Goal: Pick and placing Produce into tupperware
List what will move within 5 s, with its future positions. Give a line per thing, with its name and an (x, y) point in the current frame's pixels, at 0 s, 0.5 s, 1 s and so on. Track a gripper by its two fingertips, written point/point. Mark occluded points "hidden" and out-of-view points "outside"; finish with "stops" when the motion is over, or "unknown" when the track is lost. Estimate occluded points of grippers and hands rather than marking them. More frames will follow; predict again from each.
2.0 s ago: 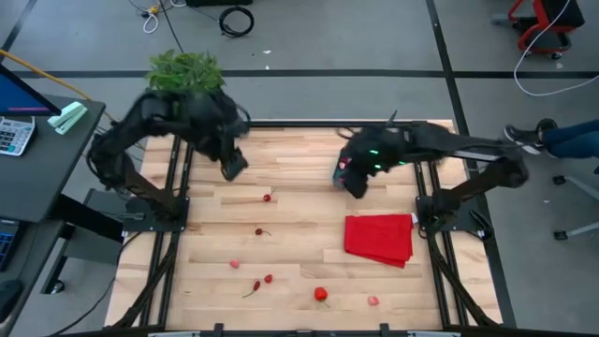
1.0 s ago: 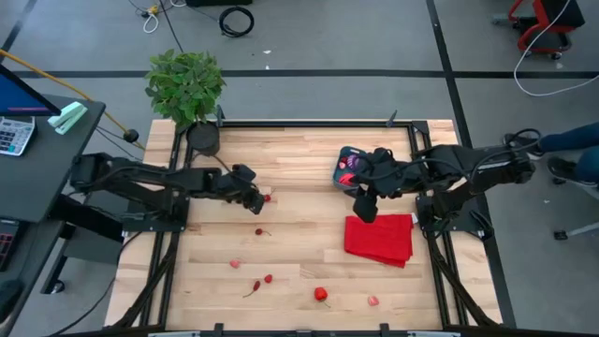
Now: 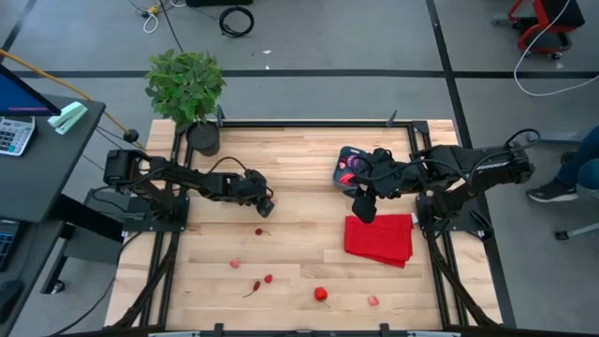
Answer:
red cherry: (267, 198) (267, 198) hidden hidden hidden hidden hidden (343, 160) stops
robot's left gripper: (261, 194)/(270, 201) (265, 197)/(266, 198) (302, 181)/(303, 181) (342, 173)/(342, 173) (338, 175)/(338, 176) (340, 171)/(342, 175) (334, 171)/(338, 177) (277, 204)/(279, 210) (252, 232)/(254, 246) (260, 219)/(263, 233) (261, 224)/(263, 237)
robot's right gripper: (344, 193)/(348, 182) (344, 193)/(348, 182) (344, 194)/(350, 184) (371, 228)/(374, 218) (371, 220)/(375, 210) (371, 220)/(375, 210) (371, 221)/(375, 210) (371, 220)/(375, 210) (371, 220)/(374, 209) (369, 217)/(374, 207) (368, 255)/(372, 245)

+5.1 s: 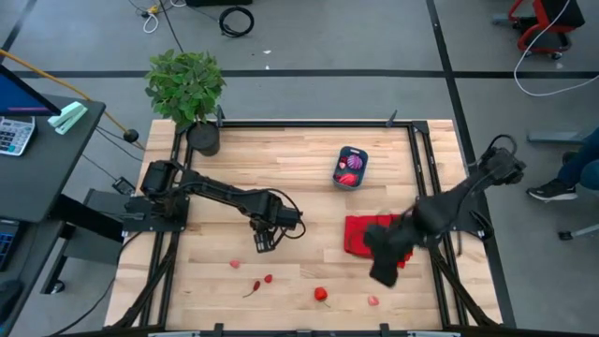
robot's left gripper: (261, 223)/(264, 236) (263, 214)/(266, 226) (263, 209)/(267, 220) stops
robot's right gripper: (377, 270)/(381, 260) (376, 310)/(382, 299) (370, 305)/(376, 294) (372, 302)/(376, 295) (368, 294)/(370, 291) (377, 310)/(386, 298) (378, 305)/(387, 294) (379, 303)/(387, 294) (384, 300)/(385, 299) (384, 306)/(391, 298) (384, 313)/(392, 304)

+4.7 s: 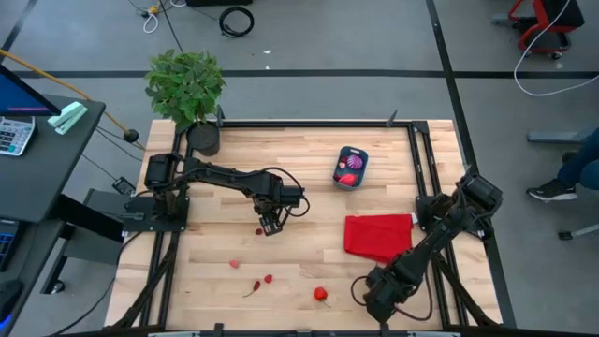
robot's left gripper: (265, 210)/(269, 219) (265, 210)/(269, 220) (265, 210)/(269, 220) (265, 211)/(269, 219) (265, 211)/(269, 219) (268, 211)/(272, 219) (257, 222)/(262, 231) (264, 225)/(268, 238) (259, 221)/(263, 236) (258, 223)/(261, 238) (261, 226)/(261, 228)
robot's right gripper: (390, 313)/(399, 304) (385, 309)/(393, 300) (387, 307)/(392, 302) (373, 292)/(374, 291) (346, 185)/(349, 183) (348, 172)/(353, 168) (339, 175)/(346, 170) (342, 179)/(347, 172) stops

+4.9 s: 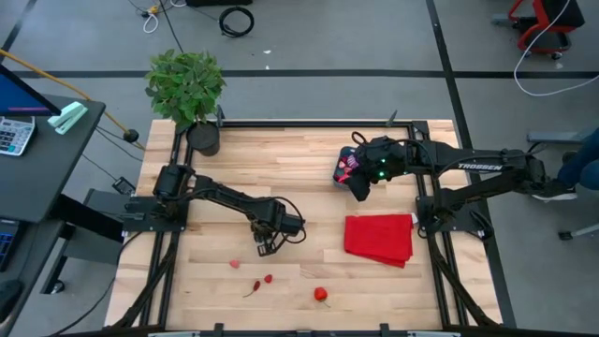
robot's left gripper: (260, 229)/(260, 232) (318, 182)/(318, 184) (345, 173)/(346, 175) (345, 164)/(349, 174) (333, 172)/(338, 178) (279, 211)/(280, 217) (236, 235)/(238, 242) (219, 238)/(224, 243) (216, 235)/(220, 239) stops
robot's right gripper: (342, 182)/(347, 175) (361, 231)/(366, 226) (365, 243)/(371, 237) (365, 243)/(371, 237) (361, 233)/(367, 227) (361, 230)/(367, 223) (360, 229)/(366, 222) (338, 288)/(340, 275) (332, 312)/(339, 305) (328, 307)/(335, 301) (325, 307)/(333, 301)

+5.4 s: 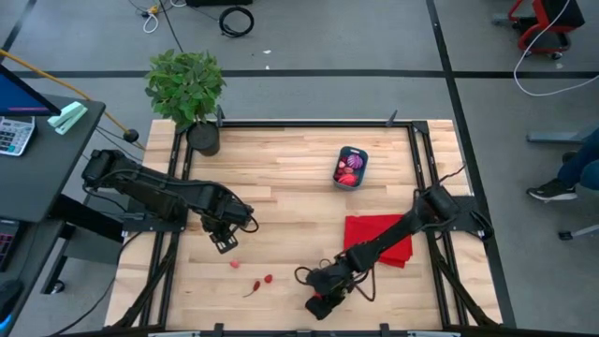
red strawberry: (321, 294) (320, 292) hidden hidden hidden hidden hidden hidden (344, 168) stops
robot's left gripper: (217, 232)/(220, 238) (218, 233)/(221, 238) (218, 233)/(221, 238) (219, 233)/(222, 238) (220, 233)/(223, 239) (233, 237)/(237, 242) (244, 239)/(247, 244) (244, 239)/(248, 244) (244, 239)/(247, 244) (226, 241)/(232, 255) (226, 250)/(233, 264)
robot's right gripper: (317, 319)/(325, 313) (321, 309)/(328, 301) (322, 307)/(328, 300) (324, 302)/(324, 302) (316, 284)/(316, 284) (347, 185)/(347, 185) (353, 167)/(353, 167) (352, 172)/(355, 170) (347, 172)/(351, 169) (360, 174)/(363, 170) (361, 177)/(365, 173)

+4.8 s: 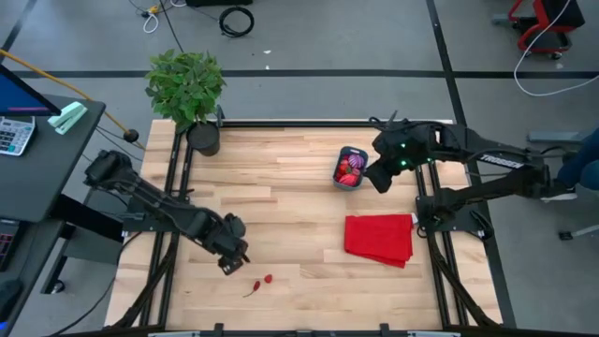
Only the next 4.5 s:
robot's left gripper: (225, 244)/(233, 258) (229, 252)/(236, 266) (232, 255)/(240, 268) (229, 259)/(236, 273) (230, 261)/(237, 273) (234, 261)/(239, 269) (254, 257)/(256, 260) (309, 193)/(311, 196) (352, 151)/(354, 153) (351, 166)/(354, 169)
robot's right gripper: (363, 175)/(366, 170) (359, 178)/(362, 174) (358, 180)/(362, 176) (358, 186)/(361, 182) (358, 188)/(362, 184) (358, 188)/(361, 184) (358, 188)/(361, 184) (378, 213)/(382, 209) stops

